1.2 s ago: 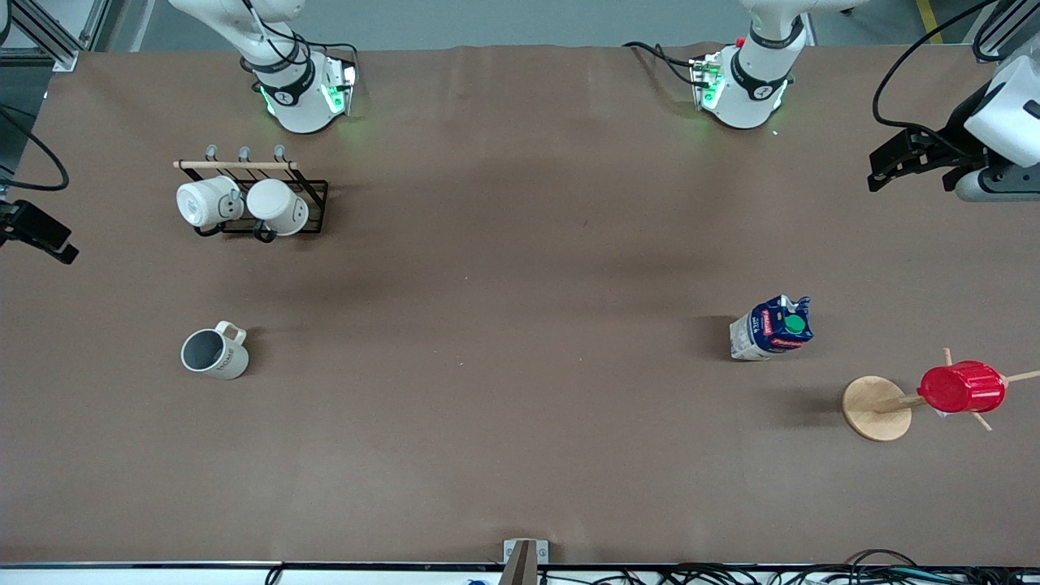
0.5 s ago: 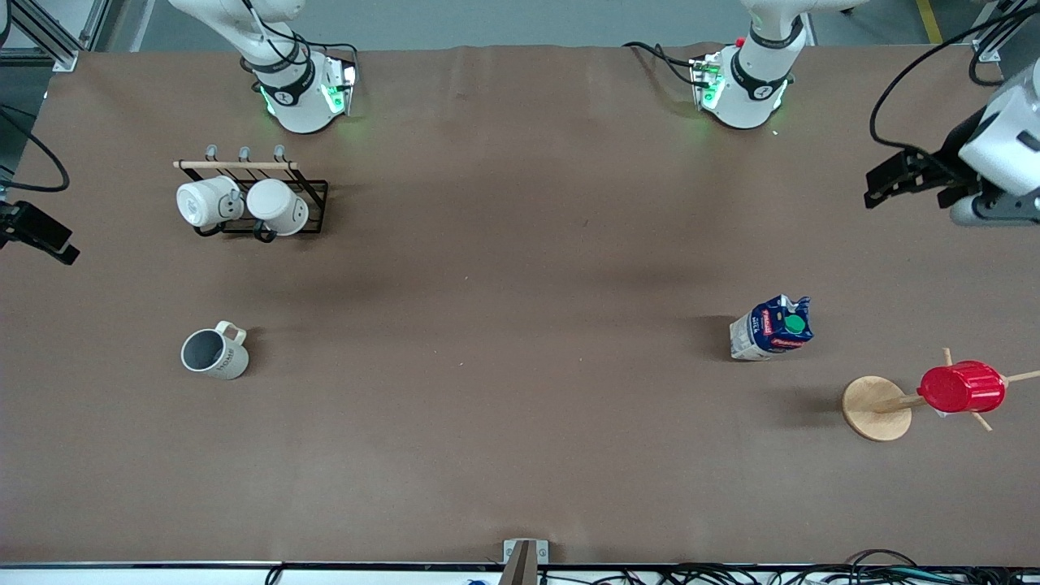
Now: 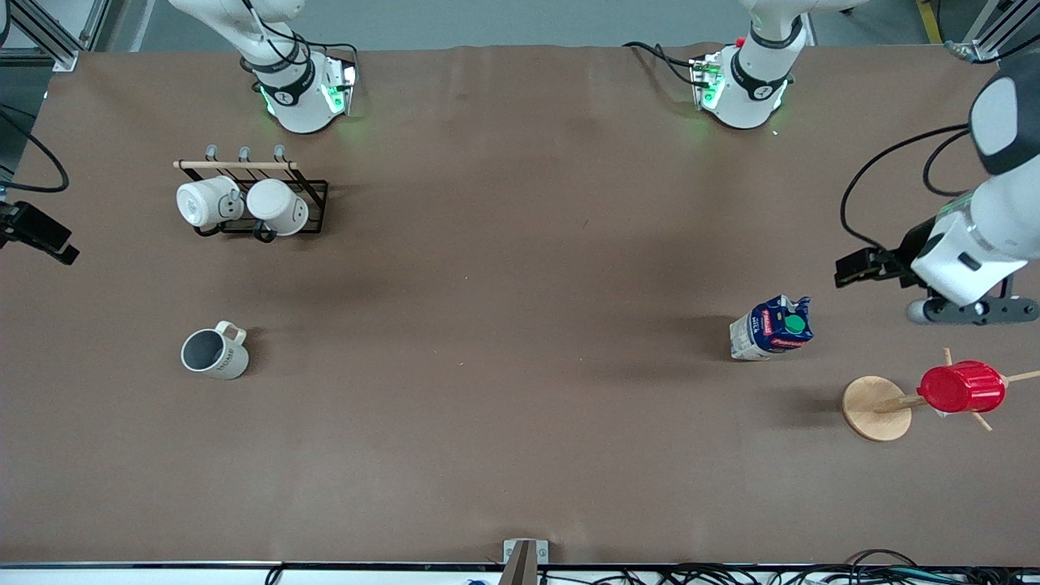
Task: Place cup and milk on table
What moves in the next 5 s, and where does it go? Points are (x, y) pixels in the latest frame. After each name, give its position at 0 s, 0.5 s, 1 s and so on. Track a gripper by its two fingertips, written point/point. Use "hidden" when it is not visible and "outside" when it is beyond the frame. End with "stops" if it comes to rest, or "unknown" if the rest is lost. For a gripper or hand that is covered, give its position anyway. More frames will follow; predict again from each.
white mug with dark interior: (214, 351) (214, 351) (214, 351) (214, 351) (214, 351) (214, 351) (214, 351) (221, 350) (258, 353) (342, 348) (418, 338)
blue and white milk carton: (770, 330) (770, 330) (770, 330) (770, 330) (770, 330) (766, 331) (747, 332) (692, 328) (637, 325) (610, 327) (590, 327)
robot's left gripper: (839, 284)/(898, 284) (803, 310)/(856, 309) (784, 313)/(834, 314) (772, 317)/(820, 318) (771, 323)/(797, 323) (770, 323)/(791, 323) (751, 322)/(771, 324) (695, 316)/(715, 318) (634, 313)/(655, 314) (616, 318)/(636, 317) (595, 316)/(615, 315)
robot's right gripper: outside/(66, 258) (15, 241)/(79, 255) (39, 241)/(101, 253) (40, 242)/(102, 252) (41, 258)/(102, 267) (106, 319)/(154, 326) (154, 340)/(196, 347) (190, 346)/(201, 347) (220, 354)/(222, 354) (316, 348)/(318, 348) (403, 341)/(405, 341)

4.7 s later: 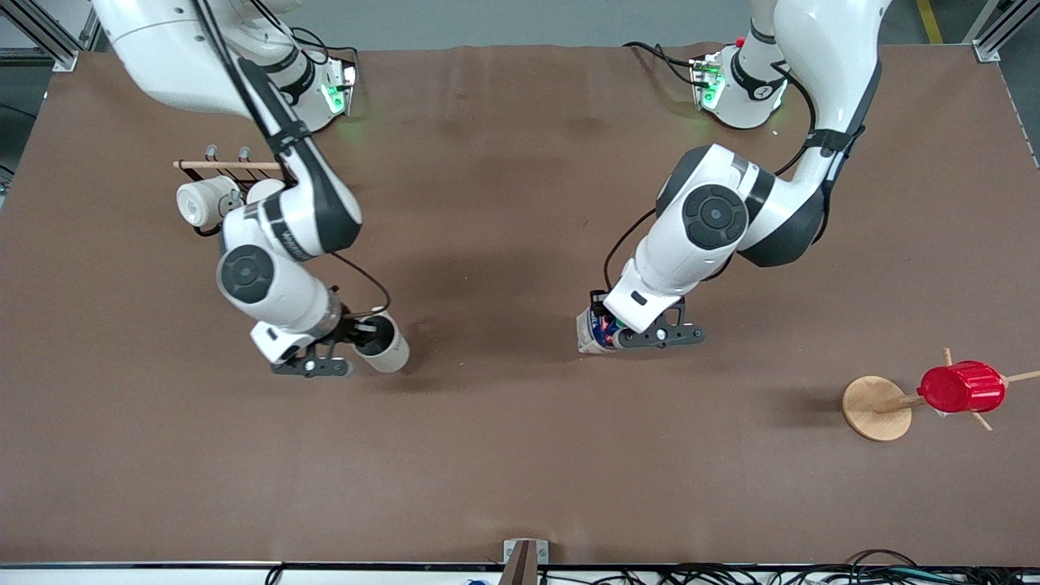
white mug with dark interior: (380, 343) (440, 335) (461, 333) stops
blue and white milk carton: (601, 327) (583, 327) (562, 327) (547, 327) (537, 328) (528, 328) stops
robot's left gripper: (606, 317)/(626, 316) (589, 316)/(609, 314) (569, 317)/(588, 314) (546, 320)/(566, 316) (526, 320)/(545, 316) (519, 320)/(538, 316) (515, 321)/(535, 317) (509, 319)/(556, 309) (640, 314)/(695, 291) (792, 266)/(854, 246) (879, 209)/(946, 204)
robot's right gripper: (353, 342)/(356, 342) (426, 333)/(428, 333) (439, 329)/(451, 328) (393, 332)/(440, 330) (202, 341)/(257, 348) (99, 248)/(161, 254) (96, 222)/(161, 224) (97, 225)/(162, 225) (98, 239)/(163, 238) (78, 241)/(144, 238) (70, 244)/(136, 239)

